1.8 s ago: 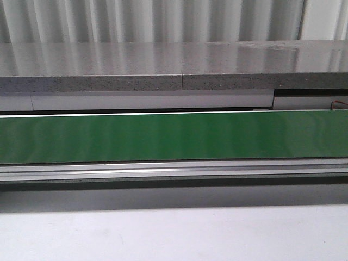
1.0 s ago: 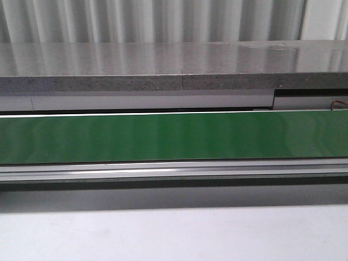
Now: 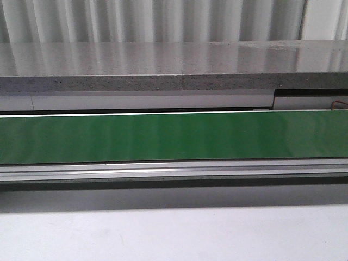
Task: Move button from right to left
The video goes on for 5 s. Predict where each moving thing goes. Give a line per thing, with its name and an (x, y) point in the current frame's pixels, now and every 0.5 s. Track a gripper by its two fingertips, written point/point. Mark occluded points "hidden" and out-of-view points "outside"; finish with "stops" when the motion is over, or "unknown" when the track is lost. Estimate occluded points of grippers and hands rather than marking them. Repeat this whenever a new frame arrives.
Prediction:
push button with yellow cap and blue base: hidden hidden hidden hidden hidden hidden hidden hidden (347, 114) (345, 116) (339, 119)

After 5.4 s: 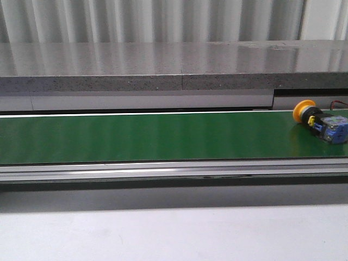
push button with yellow cap and blue base: (322, 122) (304, 122) (284, 123) (268, 124) (249, 124) (230, 124) (212, 125) (193, 125) (174, 126) (154, 126) (134, 126)
robot's left gripper: outside outside outside outside outside outside outside outside (11, 59)/(60, 40) (107, 94)/(154, 91) (116, 138)/(160, 140)

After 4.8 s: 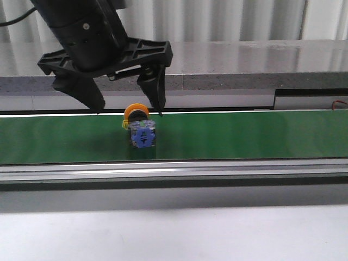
push button with yellow cap and blue base: (139, 126) (125, 127) (57, 88) hidden hidden hidden hidden hidden hidden hidden hidden
robot's left gripper: (115, 123)/(160, 124) (119, 149)/(152, 151) (85, 131)/(108, 137) outside outside outside outside outside stops

